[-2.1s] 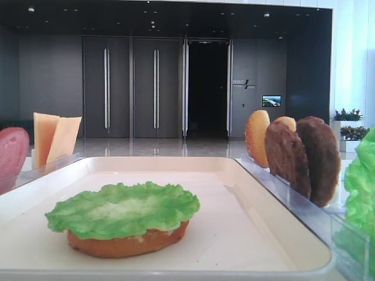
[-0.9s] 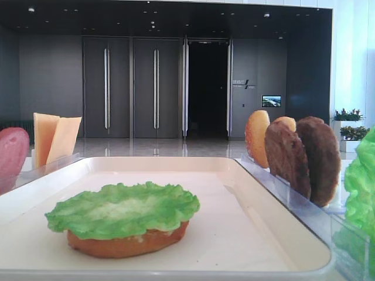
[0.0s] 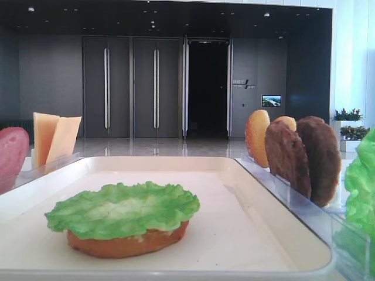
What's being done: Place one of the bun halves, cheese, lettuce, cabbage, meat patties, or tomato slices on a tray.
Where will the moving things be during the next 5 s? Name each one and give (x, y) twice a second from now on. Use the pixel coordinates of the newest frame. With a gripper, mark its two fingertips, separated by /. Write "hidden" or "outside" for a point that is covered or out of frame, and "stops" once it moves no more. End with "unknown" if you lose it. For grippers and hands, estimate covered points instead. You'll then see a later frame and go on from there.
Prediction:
red tomato slice: (8, 160) (8, 160) (8, 160) (8, 160) (8, 160) (8, 160) (8, 160) (8, 160) (8, 160) (9, 132) (11, 66)
robot's left gripper: outside outside outside outside (15, 89)/(46, 87) outside/(29, 102) outside/(27, 140) outside/(26, 169) outside/(11, 170) outside outside

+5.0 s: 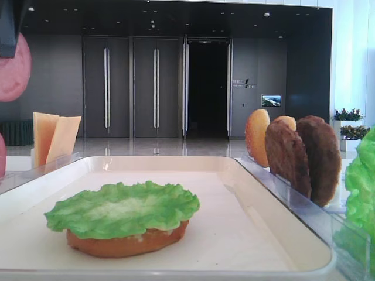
red tomato slice: (11, 66) hidden hidden (26, 35) (68, 62) (110, 89) (145, 116) (144, 148) (144, 155) (143, 168) (141, 183)
robot's left gripper: outside outside outside (36, 18)/(41, 13) (160, 0)/outside (140, 51)/(144, 45) (159, 124)/(162, 118) (156, 152)/(160, 147) (155, 156)/(158, 151) (156, 183)/(160, 178) (137, 185)/(157, 159)

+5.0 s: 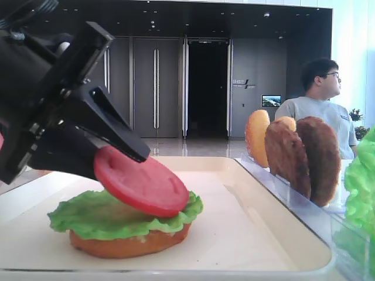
red tomato slice: (141, 181) (134, 201) stops
robot's left gripper: (142, 186)/(159, 165) (103, 149)/(139, 97) (19, 88)/(64, 42) outside outside outside outside outside outside outside outside

